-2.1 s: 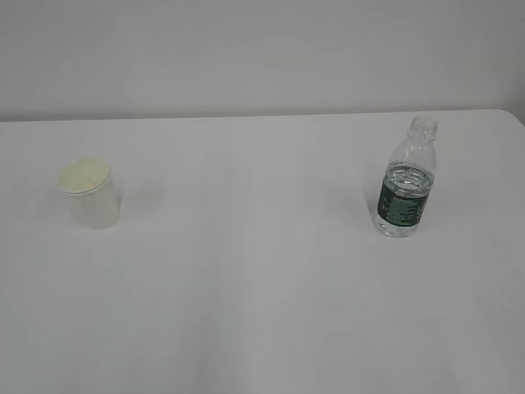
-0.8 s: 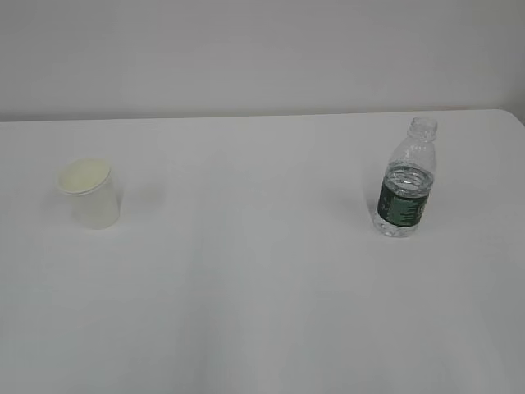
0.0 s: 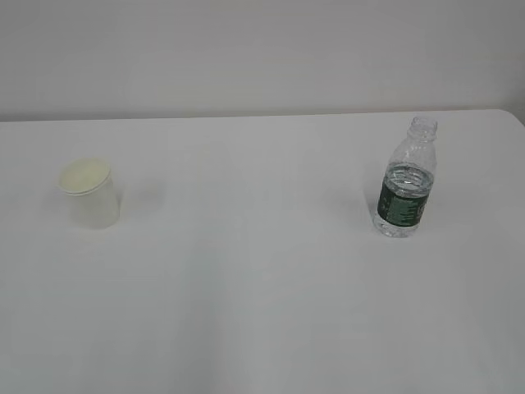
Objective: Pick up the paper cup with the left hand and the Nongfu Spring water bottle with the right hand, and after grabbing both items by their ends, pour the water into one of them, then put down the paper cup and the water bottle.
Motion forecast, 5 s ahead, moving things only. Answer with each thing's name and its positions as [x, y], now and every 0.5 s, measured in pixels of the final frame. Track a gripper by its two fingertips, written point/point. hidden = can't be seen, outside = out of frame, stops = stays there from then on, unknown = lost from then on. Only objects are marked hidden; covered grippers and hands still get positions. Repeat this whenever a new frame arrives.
robot's left gripper: outside outside outside outside outside outside outside outside outside/[30, 134] [34, 190]/[70, 191] [47, 219]/[80, 221]
robot's right gripper: outside outside outside outside outside outside [518, 60]/outside [512, 74]/outside [499, 97]/outside [449, 132]/[492, 126] [422, 194]/[461, 188]

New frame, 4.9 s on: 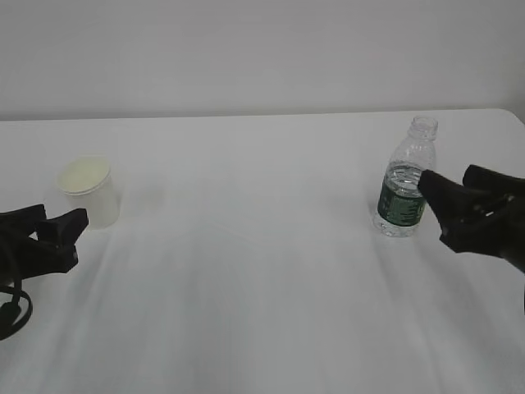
robot's left gripper: [45, 216]/[79, 217] [53, 237]/[84, 239] [54, 235]/[85, 237] [56, 228]/[87, 230] [64, 234]/[95, 236] [68, 234]/[99, 236] stops
robot's right gripper: [424, 186]/[463, 180] [418, 217]/[456, 213] [412, 220]/[455, 215] [401, 221]/[443, 216] [391, 214]/[431, 209] [385, 208]/[430, 201] [383, 196]/[428, 189] [377, 195]/[420, 188] [376, 196]/[417, 189] [379, 195]/[412, 189] [383, 195]/[409, 191]

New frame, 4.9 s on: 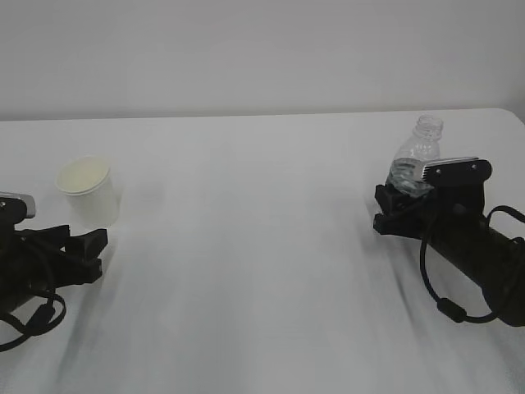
clear water bottle with green label: [410, 177] [411, 172] [421, 165] [432, 159] [443, 153] stops
robot's left gripper: [69, 234]/[99, 236] [69, 234]/[99, 236] [69, 234]/[99, 236] [61, 233]/[107, 236] [63, 205]/[111, 206] [56, 200]/[105, 199] [62, 211]/[108, 210] [73, 205]/[118, 204] [78, 201]/[121, 201] [77, 193]/[119, 192] [80, 190]/[115, 188]
robot's right gripper: [383, 194]/[409, 190] [385, 190]/[411, 184] [397, 174]/[425, 167] [406, 170]/[436, 161] stops

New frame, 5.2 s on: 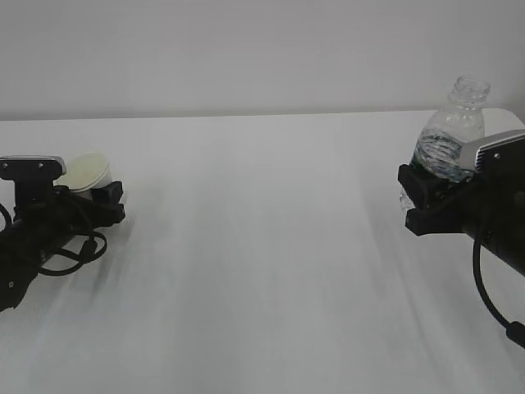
white paper cup: [92, 190] [122, 196] [132, 199] [152, 205] [178, 220] [227, 219] [272, 225] [288, 230] [289, 232] [310, 248] [322, 245]
clear water bottle with green label: [442, 153] [442, 153] [442, 153] [442, 153] [442, 153] [442, 153] [441, 153] [443, 176] [465, 178] [477, 176] [472, 166]
robot's left gripper: [84, 190]/[114, 189] [124, 193]/[151, 200] [130, 195]/[155, 203] [153, 198]/[175, 211] [184, 210]/[202, 227] [238, 210]/[251, 230] [293, 215]/[305, 240] [299, 219]/[310, 245] [299, 220]/[310, 246] [324, 240]/[336, 269] [332, 235]/[344, 262]
robot's right gripper: [405, 174]/[435, 165] [405, 174]/[435, 165] [405, 174]/[435, 165] [405, 174]/[435, 165] [405, 174]/[435, 165] [405, 174]/[435, 165] [405, 174]/[435, 165] [406, 197]/[435, 187] [423, 204]/[454, 195] [434, 195]/[467, 186] [431, 198]/[463, 189]

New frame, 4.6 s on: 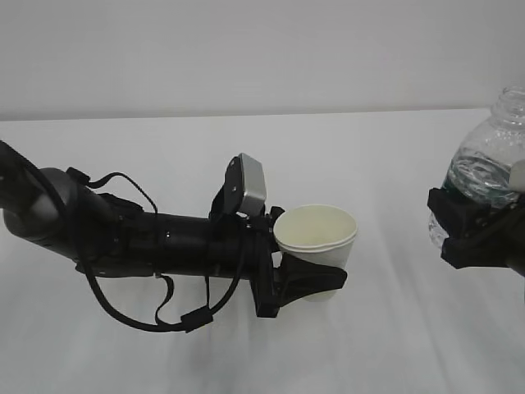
white paper cup: [315, 252] [324, 243] [329, 245] [331, 253] [335, 251] [335, 253] [344, 255] [355, 258] stops
clear water bottle with green label: [479, 176] [470, 164] [460, 154] [456, 161] [453, 167] [451, 173] [450, 177] [450, 181] [449, 183] [448, 184] [447, 186]
robot's left gripper: [325, 239]/[337, 268] [334, 231]/[347, 258] [338, 235]/[350, 262] [340, 244]/[350, 273] [343, 241]/[352, 271] [343, 242]/[352, 272] [364, 259]/[374, 292] [361, 247]/[372, 278] [362, 244]/[375, 273] stops
robot's right gripper: [434, 199]/[467, 190] [430, 194]/[462, 185] [426, 182]/[457, 169] [427, 188]/[456, 168] [430, 192]/[456, 166] [434, 193]/[455, 163] [436, 195]/[454, 162] [437, 195]/[452, 162] [438, 195]/[451, 161] stops

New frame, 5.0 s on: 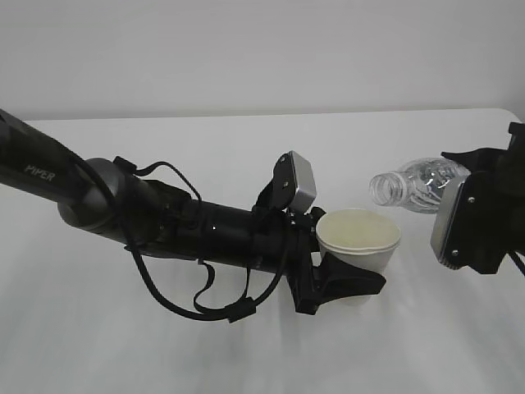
clear water bottle with green label: [447, 186] [445, 187] [446, 182] [446, 177] stops
robot's right gripper: [440, 193]/[449, 158] [441, 193]/[448, 158] [445, 185]/[451, 151] [445, 179]/[451, 144] stops

